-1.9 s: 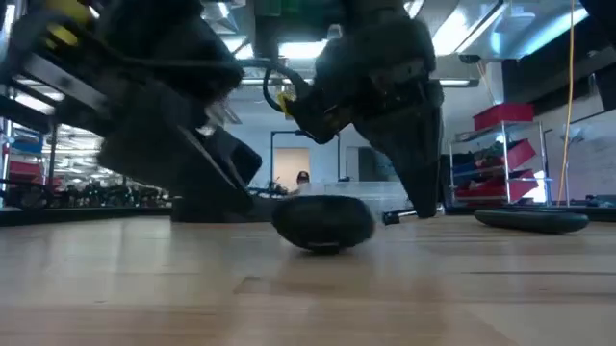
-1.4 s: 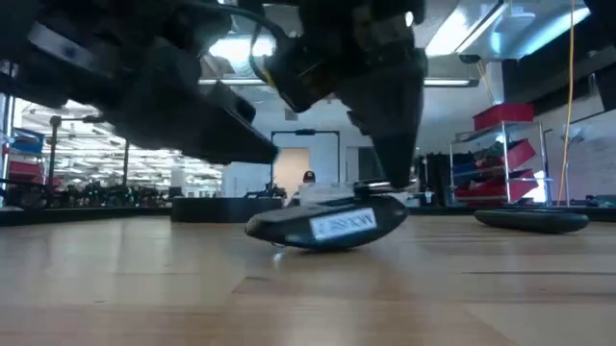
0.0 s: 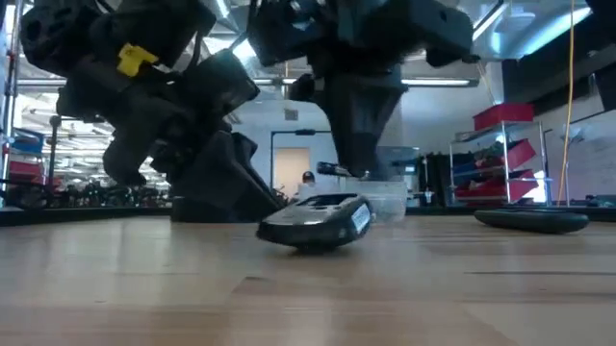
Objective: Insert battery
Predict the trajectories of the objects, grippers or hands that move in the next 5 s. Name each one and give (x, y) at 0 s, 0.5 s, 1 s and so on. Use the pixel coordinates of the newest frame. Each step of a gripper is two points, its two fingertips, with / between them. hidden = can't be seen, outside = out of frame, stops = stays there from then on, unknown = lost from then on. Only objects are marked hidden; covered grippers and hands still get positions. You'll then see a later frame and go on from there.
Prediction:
silver and black battery: (343, 171) (373, 169) (354, 164) (339, 159) (342, 159) (345, 158) (337, 166) (325, 176) (321, 184) (326, 188) hidden
left gripper: (276, 216)/(285, 210) (252, 248)/(256, 217) (238, 230)/(245, 210) (229, 216)/(238, 206) (236, 221)/(247, 213) (243, 225)/(257, 220) (215, 221)/(230, 217) (179, 215)/(194, 211) (183, 222)/(196, 217) (249, 248)/(256, 240) (270, 250)/(277, 243)
right gripper: (358, 175)/(362, 171) (392, 172)/(387, 168) (370, 167)/(369, 162) (353, 162)/(356, 158) (354, 162)/(359, 158) (355, 162)/(363, 158) (342, 167)/(353, 167) (325, 174)/(340, 177) (316, 181)/(333, 185) (319, 189)/(336, 189) (318, 192)/(335, 193)

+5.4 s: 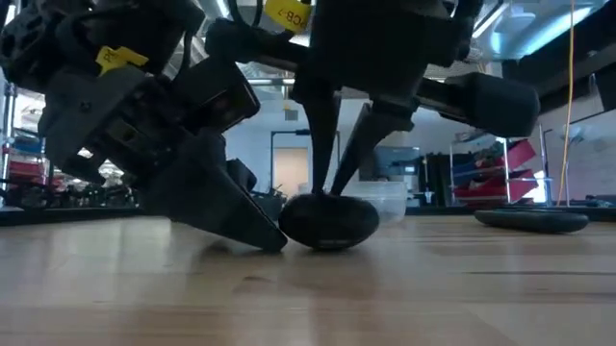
black computer mouse: (328, 221) (325, 229) (325, 227) (325, 226) (325, 224) (326, 225) (323, 226) (318, 227) (307, 229) (296, 231) (302, 233)
silver and black battery: hidden (303, 197) hidden hidden hidden (330, 197) (329, 198) (318, 200) (298, 201) (283, 201) (285, 200)
left gripper: (278, 248)/(286, 240) (276, 250)/(283, 238) (247, 245)/(257, 235) (218, 241)/(231, 232) (190, 236)/(205, 229) (188, 241)/(203, 232) (187, 241)/(203, 233) (193, 238)/(207, 228) (159, 223)/(175, 215) (127, 218)/(145, 209) (198, 239)/(206, 221)
right gripper: (317, 194)/(334, 195) (294, 198)/(315, 200) (303, 199)/(320, 199) (313, 199)/(326, 197) (322, 200)/(331, 196) (328, 188)/(361, 201) (339, 196)/(364, 204) (342, 204)/(349, 205) (331, 205)/(338, 206) (319, 204)/(326, 207) (319, 203)/(326, 204)

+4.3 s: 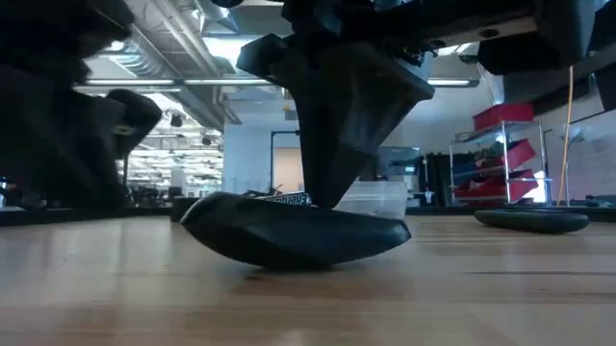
black computer mouse: (294, 231) (299, 232) (305, 234) (341, 235) (443, 237) (431, 244) (418, 251) (406, 258) stops
silver and black battery: (282, 202) (284, 201) (287, 200) (301, 202) hidden hidden hidden hidden hidden hidden hidden
left gripper: (98, 210)/(120, 204) (169, 231)/(181, 216) (241, 252)/(243, 229) (246, 250)/(248, 233) (274, 241)/(281, 231) (263, 240)/(271, 227) (252, 239)/(262, 224) (241, 238)/(252, 221) (239, 242)/(251, 224) stops
right gripper: (319, 205)/(326, 208) (319, 204)/(326, 205) (319, 203)/(325, 203) (346, 213)/(356, 215) (310, 213)/(323, 217) (412, 218)/(421, 220) (514, 222)/(518, 223) (614, 226)/(614, 226) outside outside outside

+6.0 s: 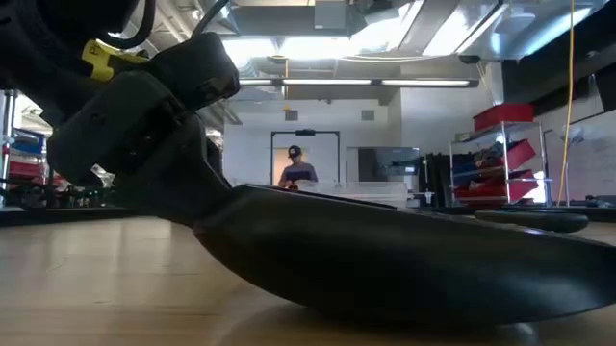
black computer mouse: (406, 258) (406, 258) (406, 258) (406, 258) (406, 258) (406, 258) (406, 258) (404, 255) (393, 244) (373, 235) (356, 231)
silver and black battery: hidden hidden hidden hidden hidden hidden (554, 181) (399, 140) (398, 179) (342, 173) hidden
left gripper: (243, 236)/(253, 220) (240, 238)/(252, 221) (238, 239)/(250, 222) (235, 241)/(248, 224) (235, 241)/(248, 224) (235, 241)/(248, 224) (234, 244)/(250, 225) (217, 254)/(249, 228) (175, 252)/(227, 222) (201, 244)/(247, 216) (221, 239)/(262, 213)
right gripper: outside outside outside outside outside outside outside (442, 126)/(450, 136) (420, 173)/(436, 179) (361, 163)/(376, 171) (332, 169)/(347, 176)

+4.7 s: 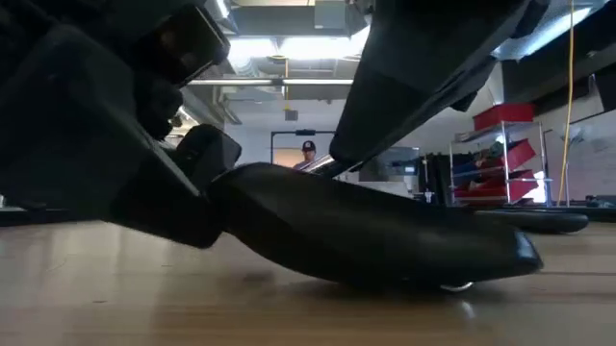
black computer mouse: (366, 231) (349, 231) (332, 231) (319, 228) (310, 225) (312, 228) (318, 225) (335, 224) (369, 239) (402, 255) (409, 258)
silver and black battery: (320, 170) hidden hidden hidden hidden hidden hidden hidden hidden (356, 200) (356, 200)
left gripper: (212, 240)/(255, 213) (228, 238)/(266, 213) (244, 236)/(277, 212) (247, 249)/(278, 221) (242, 268)/(274, 235) (242, 270)/(272, 236) (240, 271)/(272, 236) (235, 272)/(274, 238) (236, 273)/(278, 242) (238, 273)/(281, 245) (224, 229)/(317, 188)
right gripper: (338, 159)/(352, 167) (329, 176)/(344, 182) (319, 194)/(336, 196) (301, 199)/(323, 201) (280, 196)/(308, 199) (275, 197)/(306, 202) (287, 191)/(316, 198) (308, 176)/(334, 181) (331, 155)/(350, 158) (353, 133)/(365, 135) (403, 93)/(418, 96)

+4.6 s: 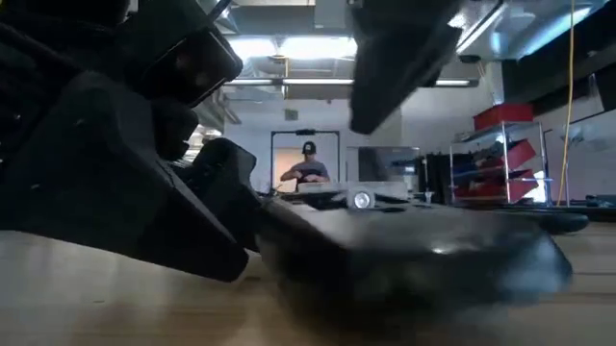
black computer mouse: (409, 258) (409, 258) (409, 258) (409, 258) (419, 240) (421, 238) (424, 237) (427, 235) (431, 232) (438, 237) (438, 237)
silver and black battery: (356, 200) (356, 200) (355, 201) (356, 201) (377, 193) hidden hidden hidden (377, 180) hidden hidden
left gripper: (239, 273)/(282, 246) (220, 218)/(325, 174) (201, 163)/(369, 102) (266, 242)/(418, 165) (287, 294)/(414, 226) (310, 292)/(411, 230) (329, 291)/(409, 234) (331, 292)/(408, 234) stops
right gripper: (358, 129)/(369, 131) (415, 85)/(430, 87) (472, 40)/(491, 43) (476, 37)/(496, 40) (398, 60)/(418, 65) (394, 136)/(417, 144) (386, 197)/(413, 207) (386, 192)/(414, 200) (400, 189)/(425, 194) (403, 193)/(425, 198) (389, 188)/(410, 194)

